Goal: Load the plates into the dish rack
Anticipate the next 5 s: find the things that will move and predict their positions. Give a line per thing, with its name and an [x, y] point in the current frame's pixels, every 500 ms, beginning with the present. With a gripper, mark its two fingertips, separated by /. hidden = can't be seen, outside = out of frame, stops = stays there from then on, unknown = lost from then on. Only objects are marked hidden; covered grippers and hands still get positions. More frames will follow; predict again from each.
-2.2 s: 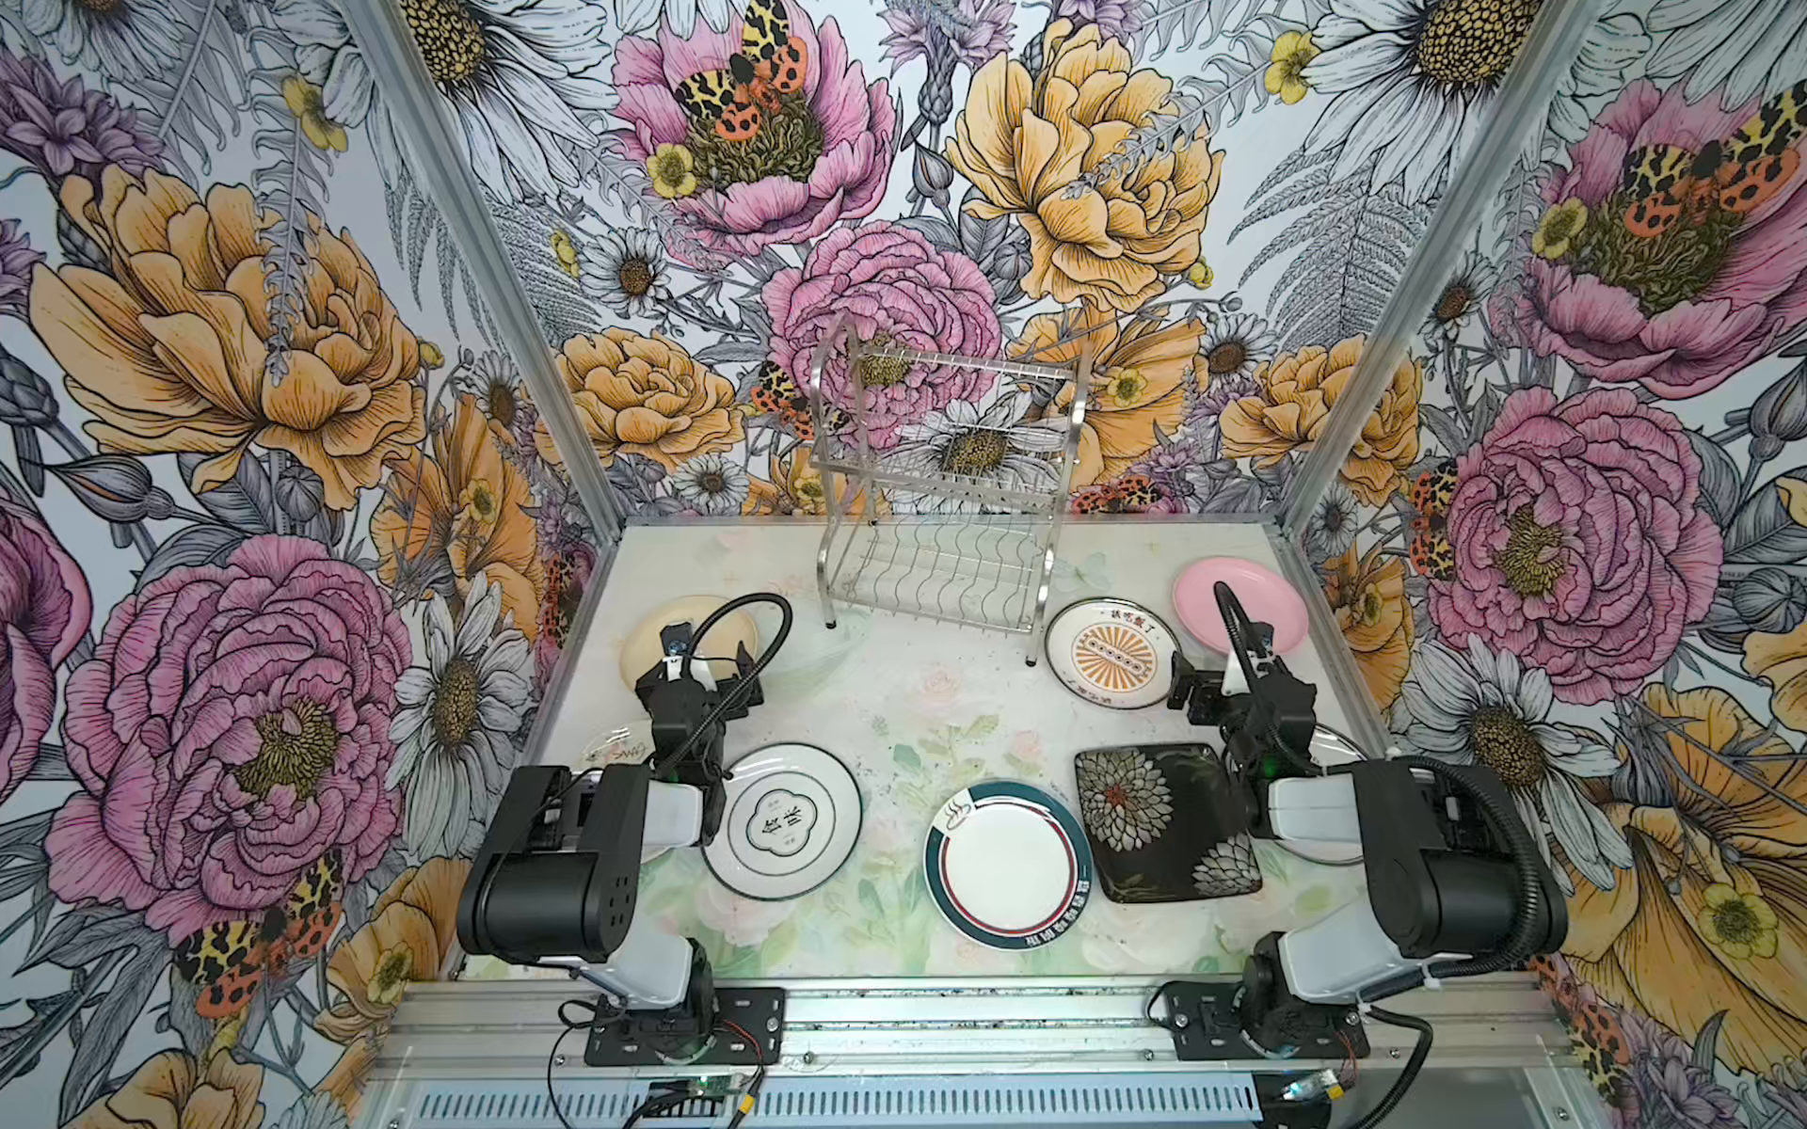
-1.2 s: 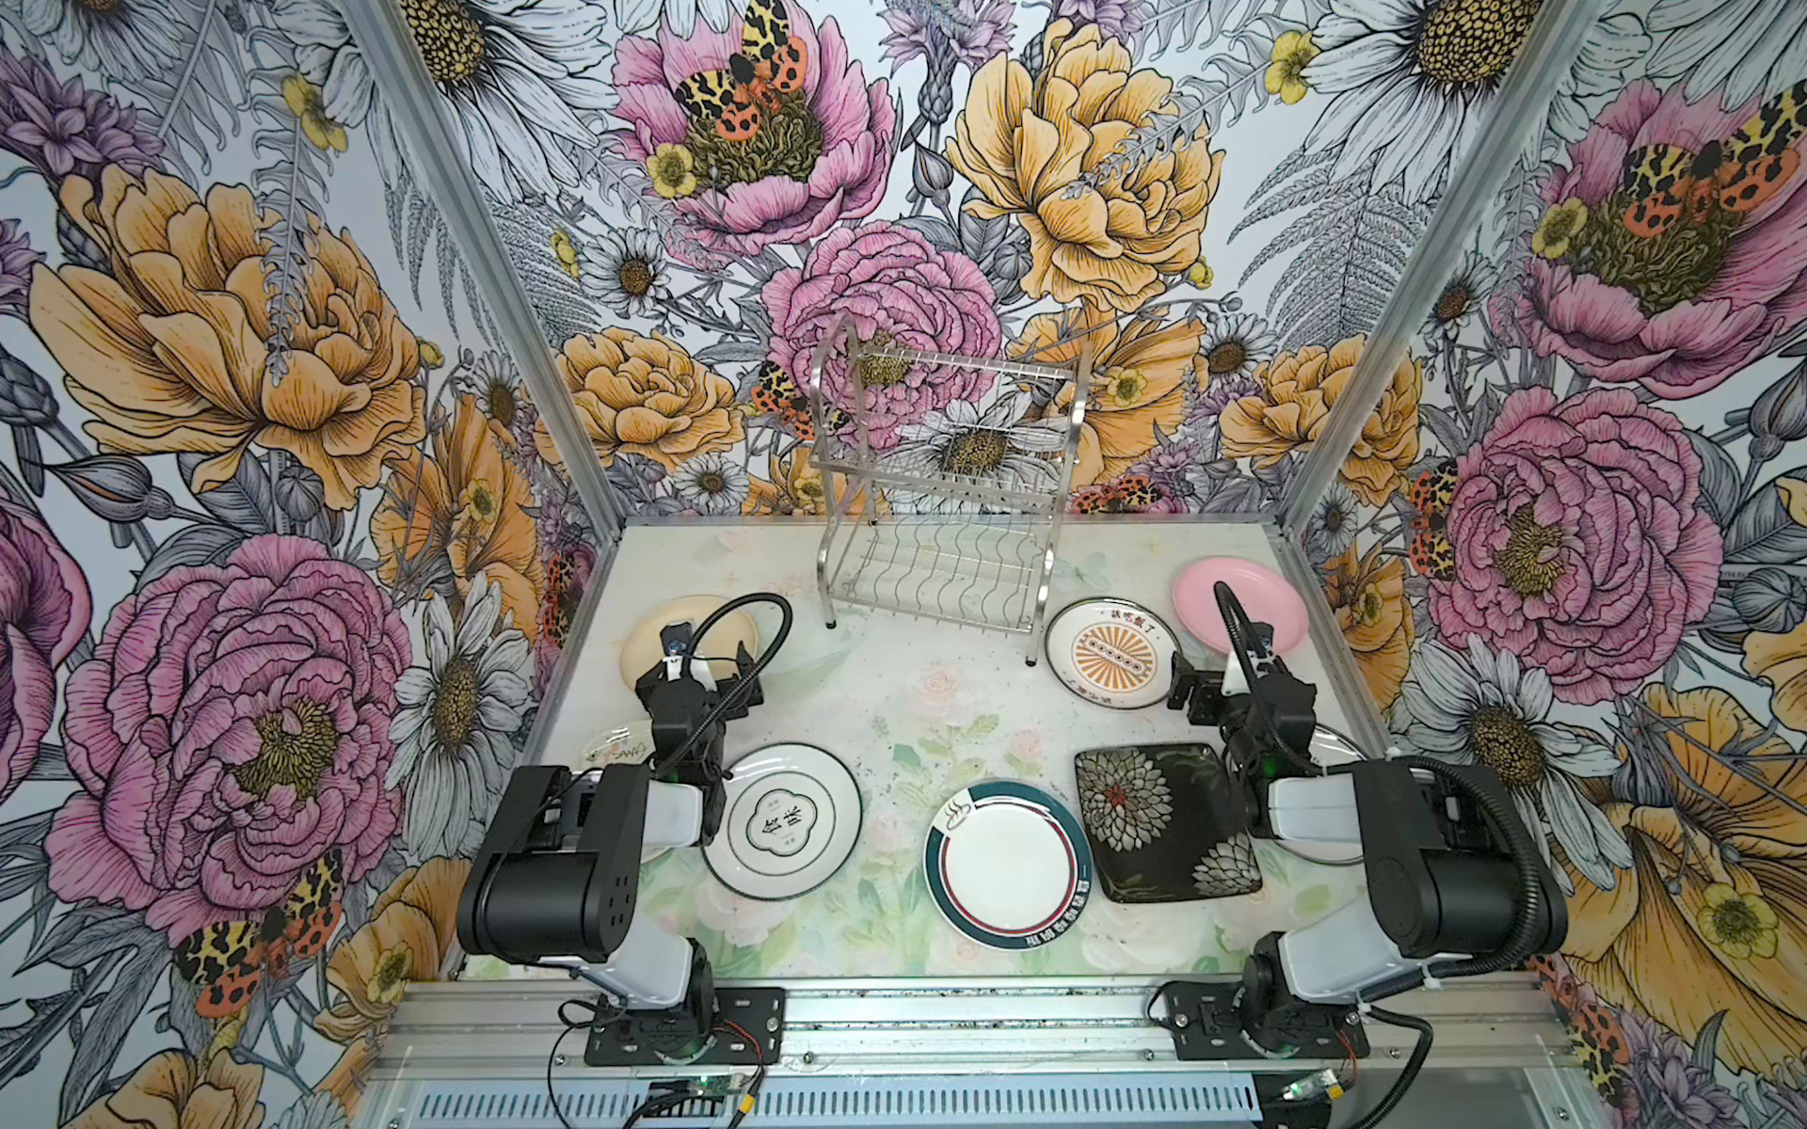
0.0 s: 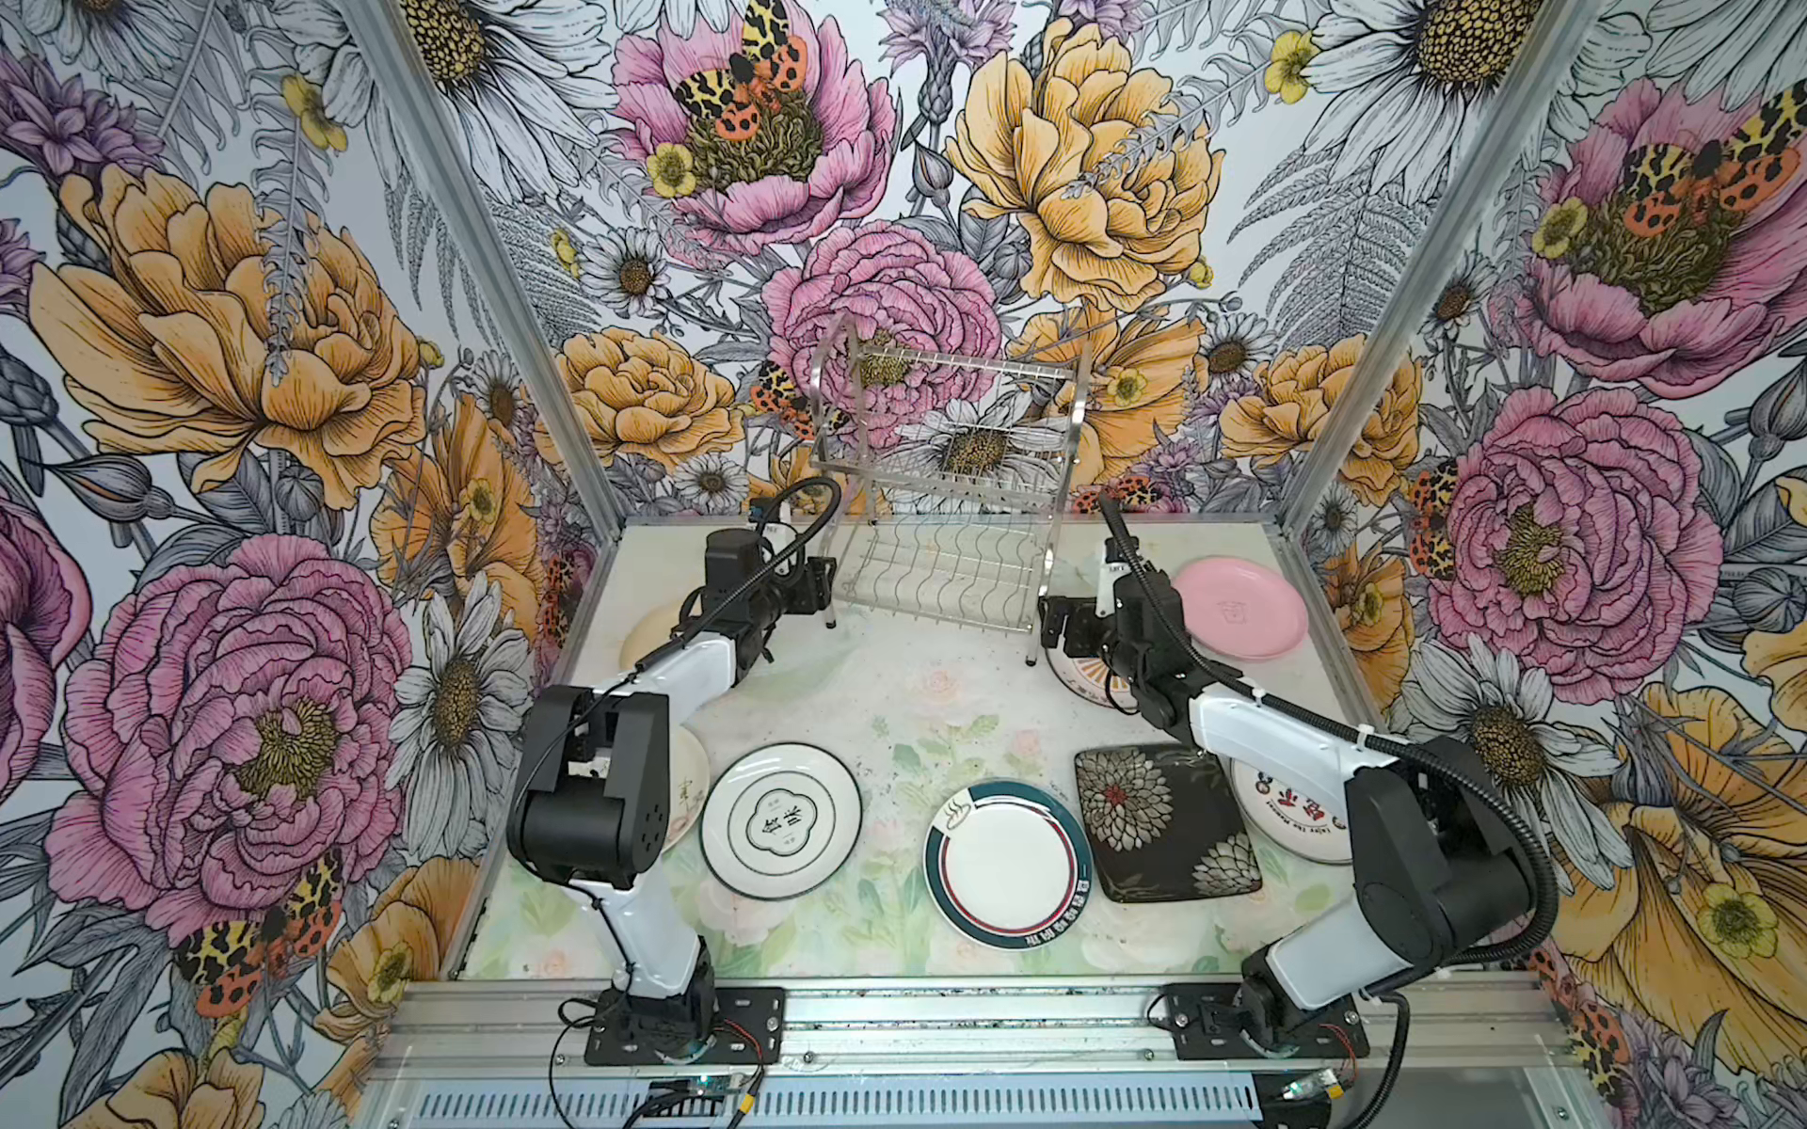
metal wire dish rack: [946, 491] [946, 491] [950, 490] [954, 490] [954, 494] [932, 506] [907, 525] [903, 538] stops
left gripper: [836, 562]/[822, 556] [840, 556]/[829, 557] [842, 555]/[833, 558] [844, 562]/[836, 564] [844, 572]/[836, 572] [832, 605]/[823, 605] [827, 647]/[819, 647] [829, 665]/[820, 665] [837, 672]/[826, 671] [849, 682]/[833, 679] [872, 702]/[854, 704]
right gripper: [1039, 598]/[1059, 598] [1030, 590]/[1044, 591] [1029, 587]/[1039, 587] [1032, 584]/[1041, 584] [1036, 584]/[1044, 584] [1032, 588]/[1040, 588] [1024, 594]/[1033, 594] [1024, 605]/[1033, 604] [1029, 620]/[1039, 617] [1033, 641]/[1048, 643] [1048, 721]/[1063, 734]

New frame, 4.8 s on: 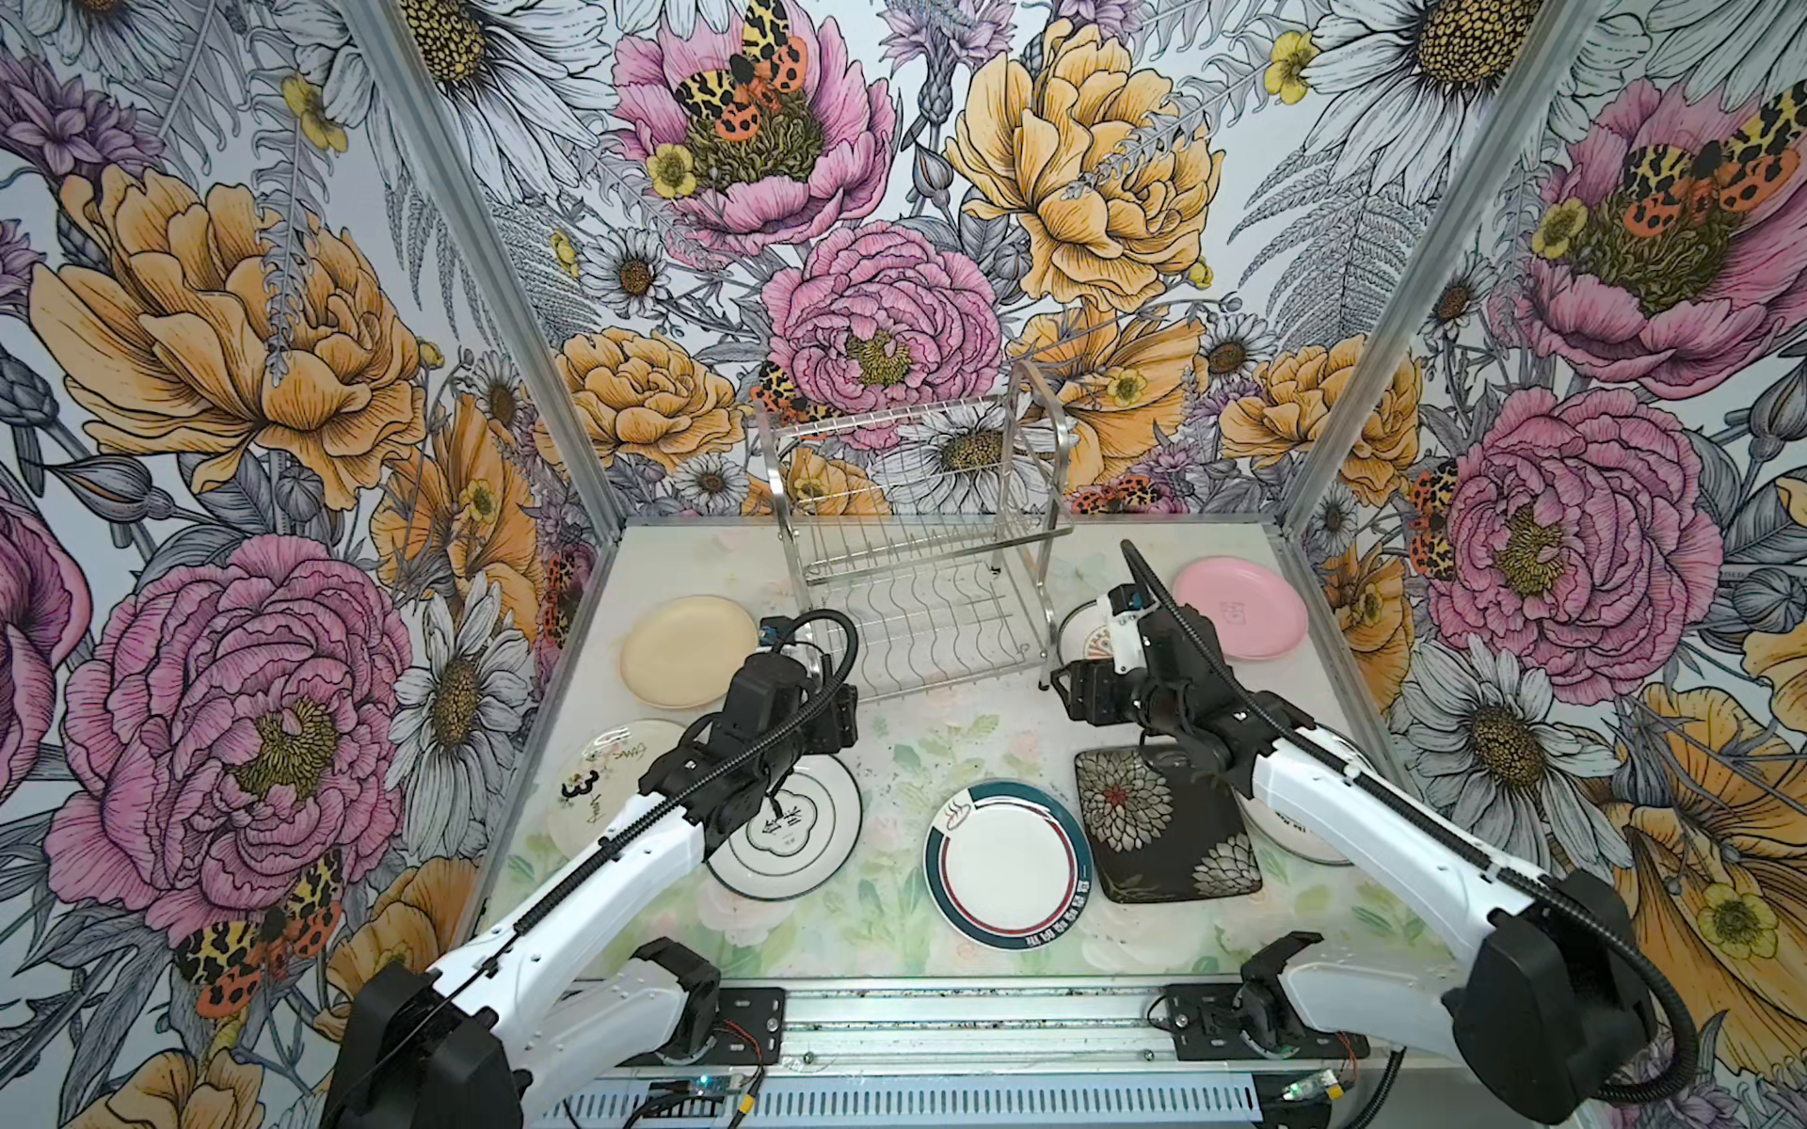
white plate with teal rim: [1008, 864] [1008, 864] [1008, 864] [1005, 864] [998, 861] [990, 858] [982, 855] [967, 854] [967, 835] [973, 796] [964, 761]
left gripper: [858, 692]/[839, 689] [898, 723]/[884, 734] [903, 739]/[889, 759] [906, 742]/[892, 762] [905, 744]/[891, 764] [904, 746]/[890, 766] [903, 748]/[889, 768] [902, 747]/[889, 764] [901, 743]/[891, 759] [902, 735]/[894, 748] [906, 724]/[900, 736]
right gripper: [1050, 675]/[1065, 686] [1045, 813]/[1059, 830] [1031, 883]/[1042, 900] [1033, 878]/[1042, 895] [1029, 867]/[1037, 883] [1024, 855]/[1032, 870] [1019, 844]/[1028, 858] [1025, 846]/[1033, 859] [1032, 826]/[1039, 839] [1039, 790]/[1045, 801] [1032, 753]/[1040, 764]

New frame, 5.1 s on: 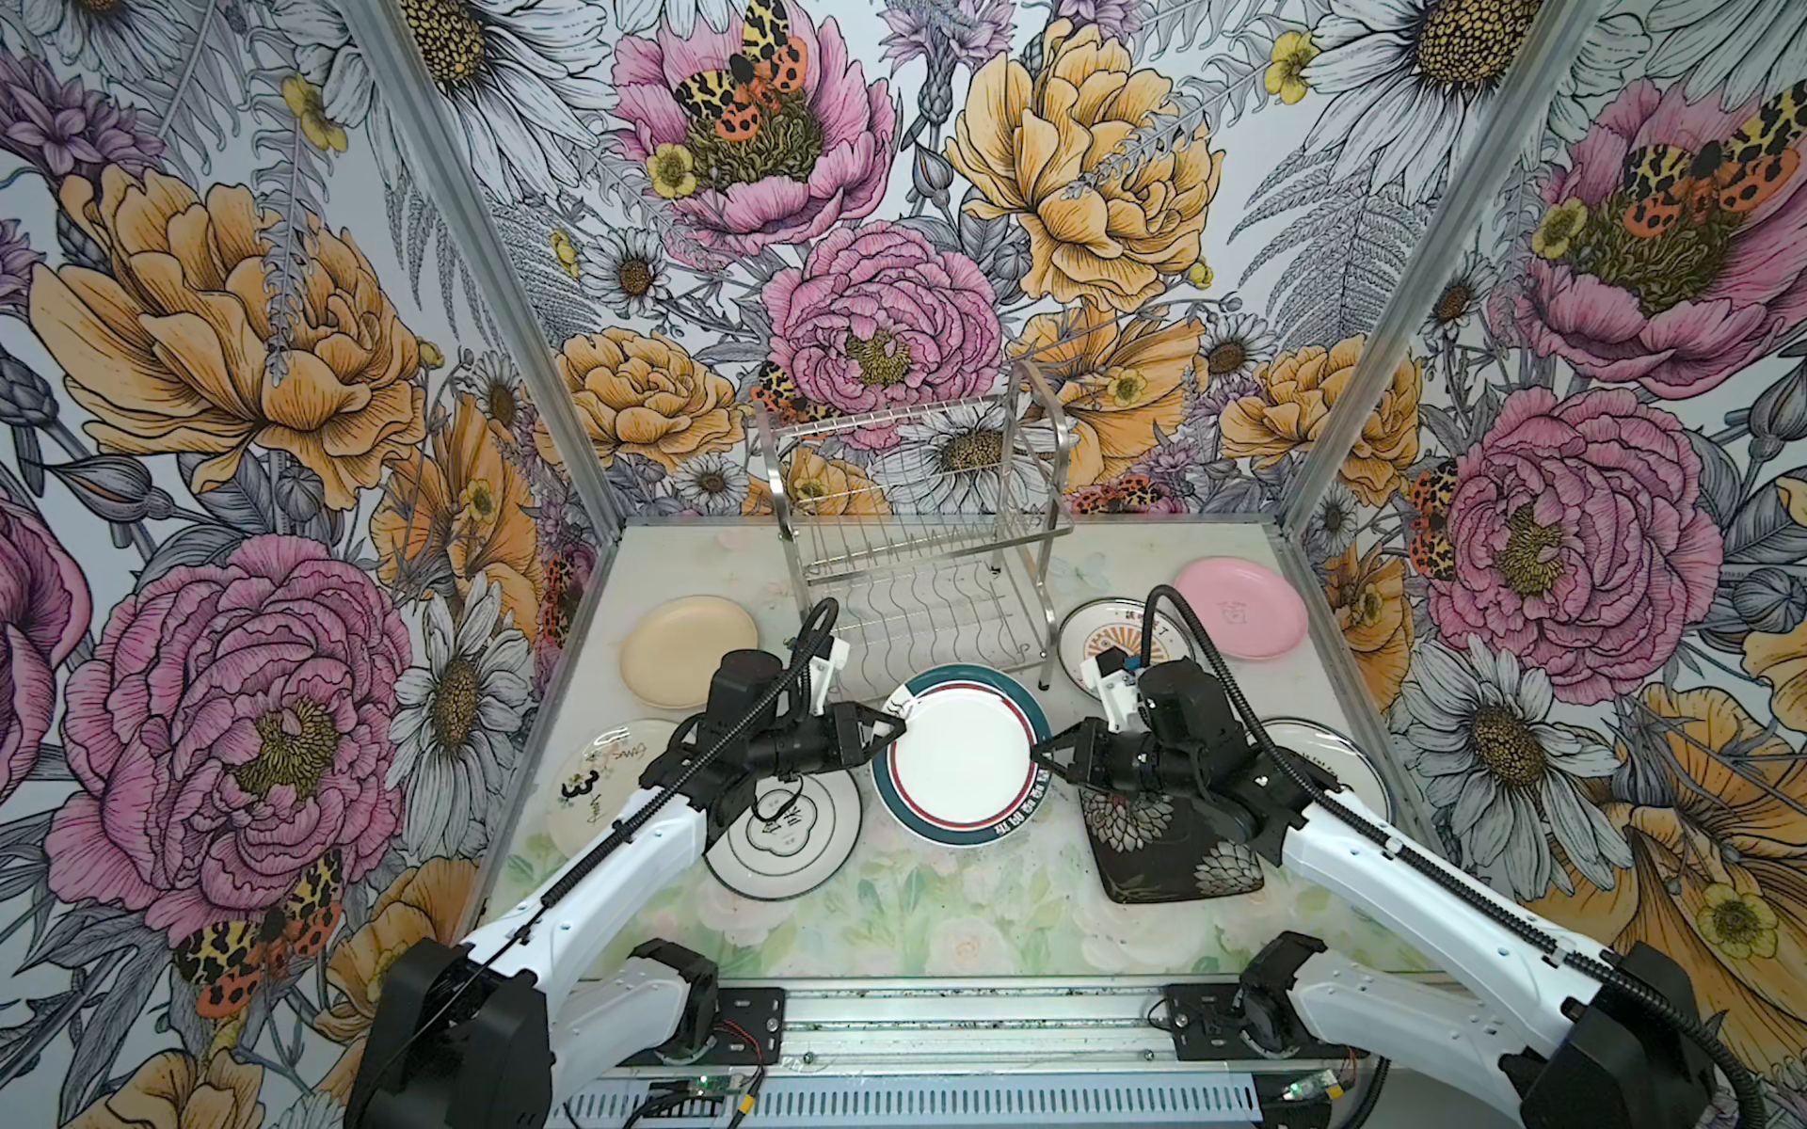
white plate with teal rim: [963, 756] [965, 748] [968, 737] [986, 724] [1083, 659] [1103, 539] [1051, 434] [1026, 419] [1017, 429] stops
left gripper: [906, 723]/[901, 734] [912, 717]/[906, 726] [916, 708]/[911, 717] [907, 694]/[898, 709] [872, 689]/[858, 714] stops
right gripper: [1031, 748]/[1039, 759] [1015, 737]/[1023, 746] [1003, 719]/[1009, 730] [1017, 705]/[1024, 716] [1114, 647]/[1128, 667] [1137, 528]/[1148, 547] [1068, 425]/[1077, 442] [1025, 410]/[1035, 423] [1006, 417]/[1020, 429] stops

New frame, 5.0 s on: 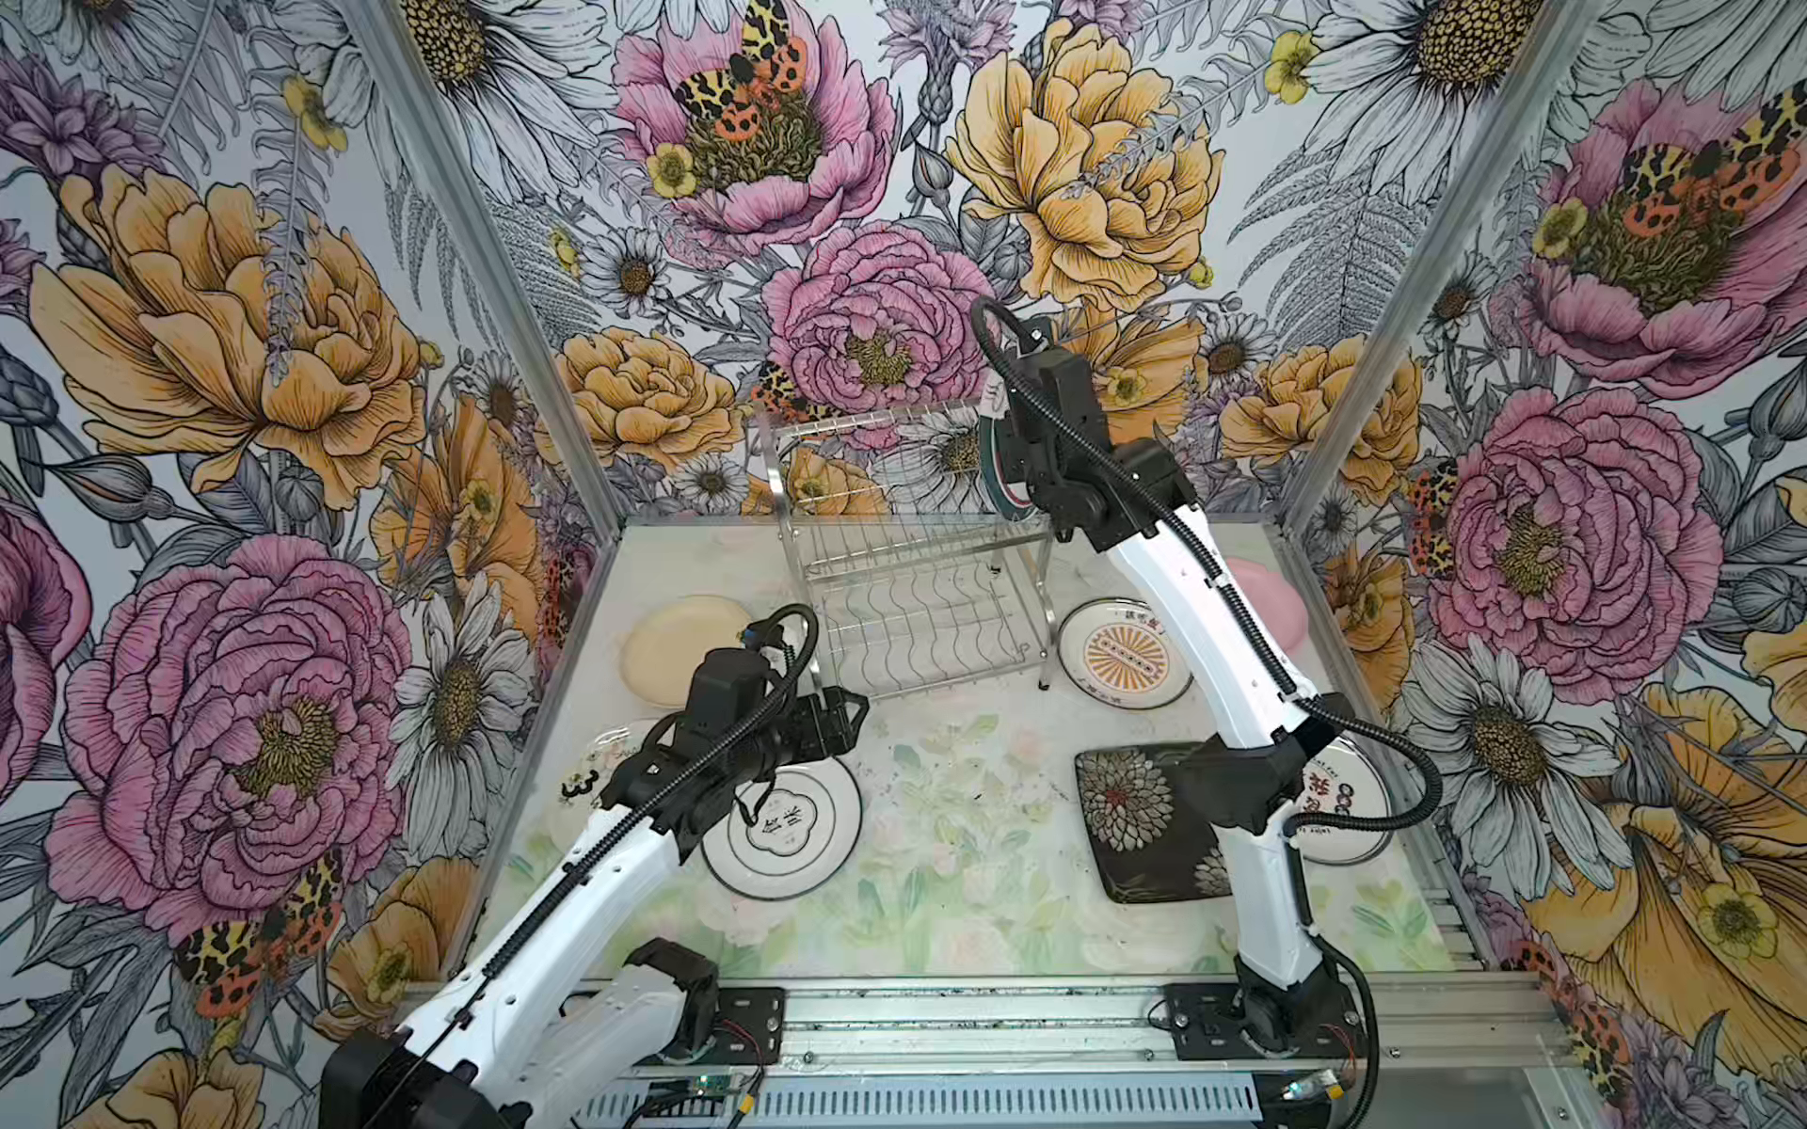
black square floral plate: [1166, 821] [1166, 821] [1166, 821] [1166, 821] [1166, 821] [1166, 821] [1159, 829] [1146, 844] [1146, 844] [1093, 852] [1039, 861]
left gripper: [870, 697]/[855, 725] [876, 705]/[862, 733] [885, 715]/[871, 742] [906, 731]/[892, 754] [926, 731]/[912, 756] [926, 729]/[912, 756] [927, 731]/[913, 756] [929, 732]/[915, 757] [929, 739]/[915, 762] stops
right gripper: [997, 421]/[1019, 429] [1025, 446]/[1046, 449] [1065, 494]/[1082, 500] [1155, 638]/[1158, 669] [1180, 672]/[1172, 706] [1164, 687]/[1154, 721] [1153, 704]/[1144, 737] [1141, 723]/[1132, 755] [1155, 756]/[1146, 790] [1121, 786]/[1117, 811] [1087, 816]/[1087, 833]

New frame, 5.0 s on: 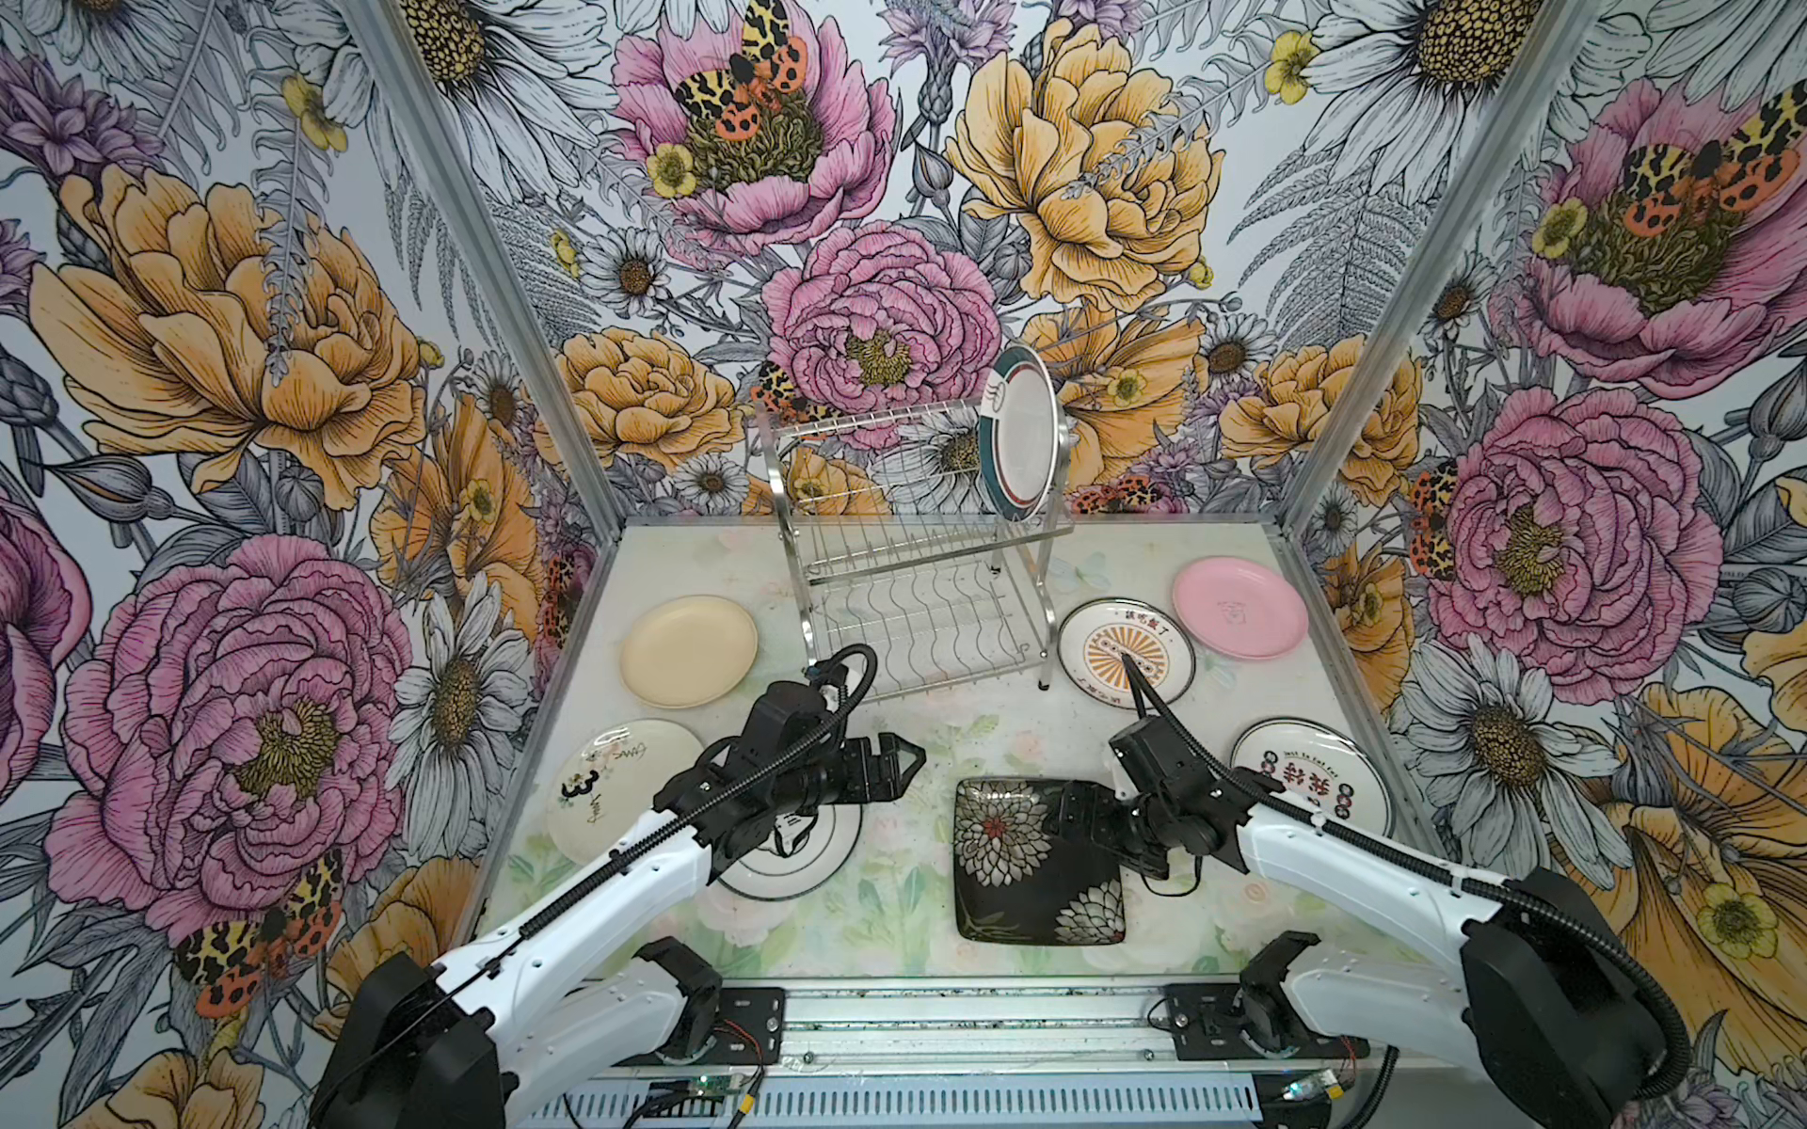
black square floral plate: [1039, 861] [1025, 859] [1011, 857] [997, 855] [999, 851] [1000, 834] [988, 787] [980, 757] [980, 745] [985, 733] [987, 732]
left gripper: [926, 751]/[915, 773] [928, 756]/[917, 777] [930, 762]/[919, 781] [932, 768]/[920, 785] [932, 768]/[920, 785] [932, 765]/[922, 781] [937, 758]/[929, 772] [943, 739]/[935, 752] [943, 713]/[935, 725] [947, 699]/[938, 712] [952, 696]/[944, 710]
right gripper: [1087, 816]/[1087, 833] [1081, 824]/[1083, 840] [1076, 833]/[1080, 848] [1070, 841]/[1076, 855] [1070, 835]/[1076, 849] [1073, 817]/[1079, 832] [1067, 776]/[1074, 790] [1061, 744]/[1069, 758] [1059, 729]/[1068, 743] [1042, 710]/[1050, 723] [1023, 704]/[1033, 716]

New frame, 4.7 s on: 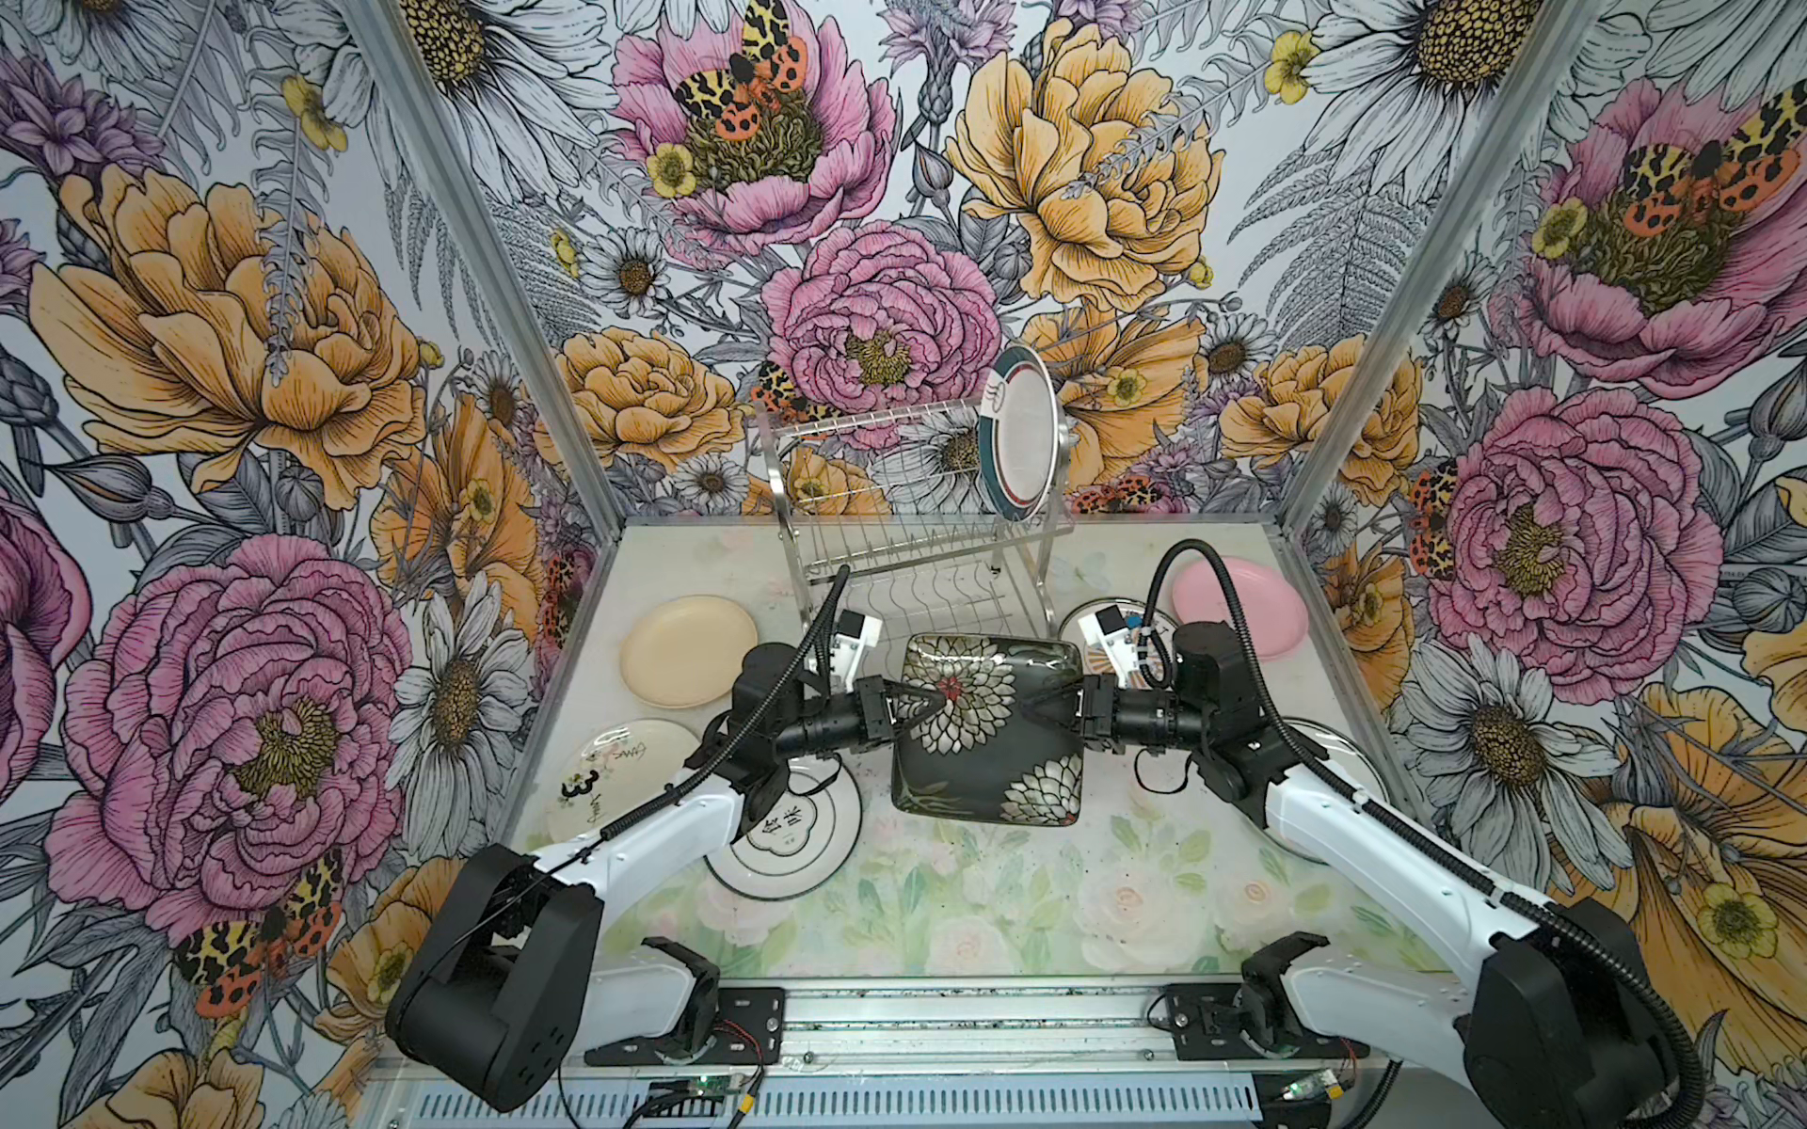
black square floral plate: [988, 728] [985, 734] [1039, 706] [1065, 655] [1056, 522] [1031, 432] [991, 375] [982, 392] [980, 408] [980, 417] [980, 426]
left gripper: [949, 694]/[940, 708] [954, 697]/[946, 711] [915, 689]/[903, 708] [892, 694]/[881, 714] stops
right gripper: [1033, 703]/[1042, 714] [1016, 706]/[1028, 717] [1081, 680]/[1093, 694] [1110, 632]/[1121, 649] [1101, 508]/[1112, 525] [1059, 440]/[1070, 452] [999, 418]/[1014, 423] [982, 435]/[997, 437] [977, 451]/[991, 453] [976, 463]/[990, 465] [974, 474]/[988, 477]

